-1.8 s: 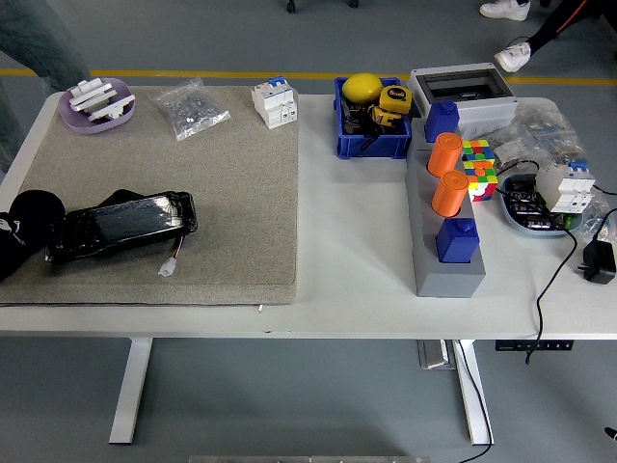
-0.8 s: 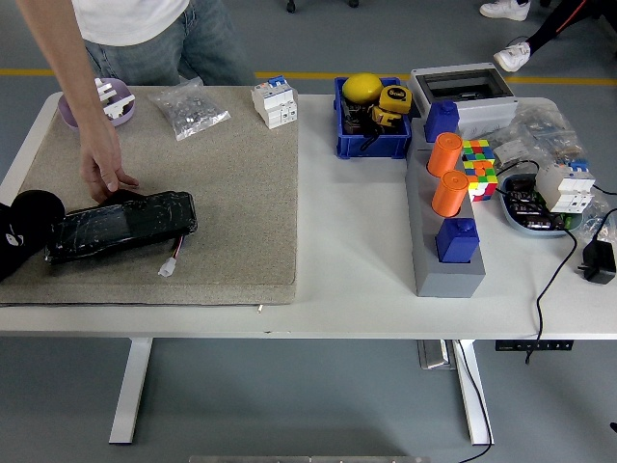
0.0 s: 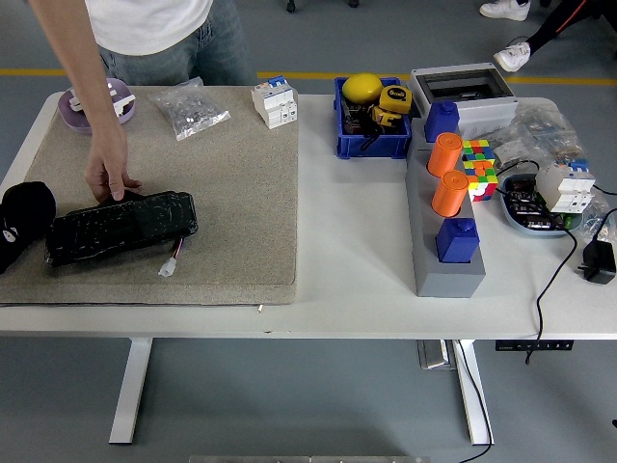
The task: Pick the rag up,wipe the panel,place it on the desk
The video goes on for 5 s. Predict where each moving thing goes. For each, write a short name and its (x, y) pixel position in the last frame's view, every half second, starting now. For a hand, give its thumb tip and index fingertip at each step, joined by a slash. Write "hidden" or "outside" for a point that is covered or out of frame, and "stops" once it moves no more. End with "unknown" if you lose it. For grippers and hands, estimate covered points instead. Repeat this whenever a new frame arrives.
black rag: (16, 223) (5, 193) (15, 214) (43, 223) (72, 229) (103, 225) (145, 220) (162, 215) (151, 219) (113, 222) (72, 228)
left robot hand: (7, 210)/(32, 195) (0, 181)/(17, 166) (3, 189)/(31, 180) (36, 195)/(62, 184) (68, 199)/(94, 187) (100, 197)/(125, 184) (147, 193)/(173, 184) (167, 189)/(192, 182) (152, 192)/(177, 183) (108, 195)/(132, 184) (65, 201)/(88, 188)

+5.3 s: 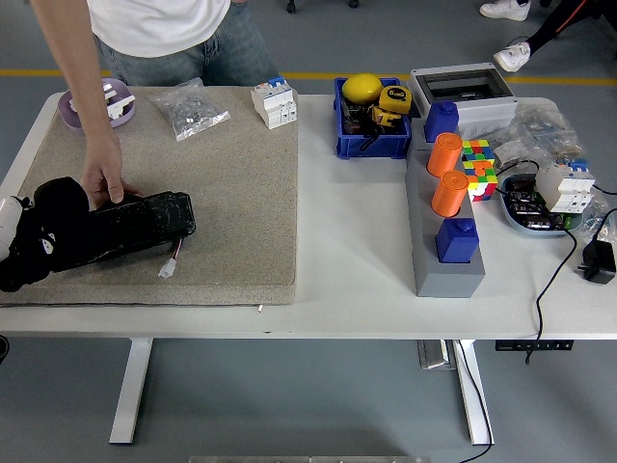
black rag: (48, 231) (45, 233) (82, 229) (130, 221) (165, 216) (176, 214) (144, 218) (103, 222) (63, 228) (52, 229) (78, 225)
left robot hand: (40, 205)/(64, 190) (36, 206)/(59, 192) (74, 201)/(99, 189) (125, 193)/(150, 183) (168, 189)/(192, 182) (179, 187)/(204, 180) (142, 190)/(167, 181) (96, 193)/(119, 182) (52, 200)/(76, 187) (43, 201)/(68, 188) (70, 196)/(94, 184)

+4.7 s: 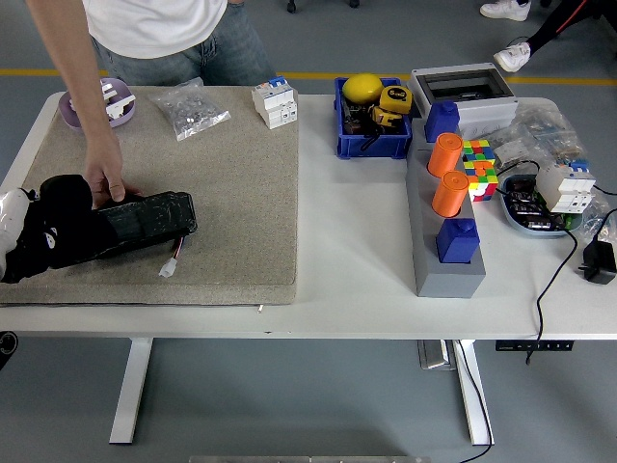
black rag: (54, 229) (94, 222) (138, 215) (173, 213) (160, 214) (118, 218) (64, 224) (18, 215) (19, 205) (25, 211) (26, 220)
left robot hand: (45, 200)/(70, 187) (86, 194)/(110, 182) (134, 186)/(159, 176) (174, 185)/(200, 178) (158, 186)/(183, 178) (111, 189)/(135, 178) (54, 196)/(77, 183) (10, 194)/(33, 183) (10, 184)/(36, 173) (16, 188)/(45, 181) (20, 193)/(49, 193)
human hand on the right: (119, 201)/(141, 194) (119, 201)/(142, 194) (119, 201)/(141, 194) (119, 201)/(141, 194) (118, 201)/(141, 194) (118, 201)/(141, 194) (117, 201)/(142, 194) (119, 199)/(143, 194) (130, 169)/(149, 172) outside outside

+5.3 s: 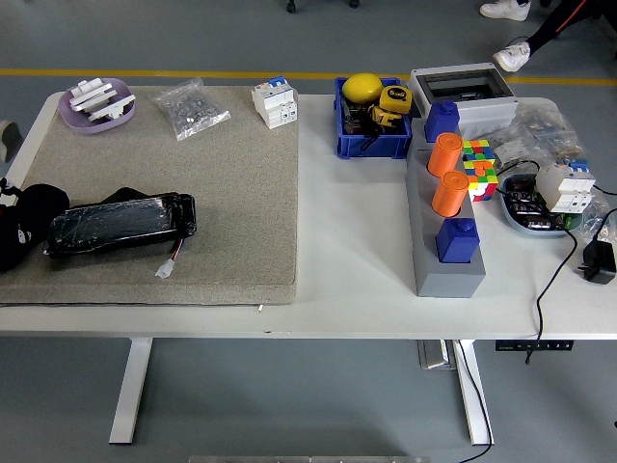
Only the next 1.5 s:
left robot hand: (20, 192)/(48, 198) (15, 186)/(45, 198) (13, 165)/(44, 198) (10, 173)/(44, 198)

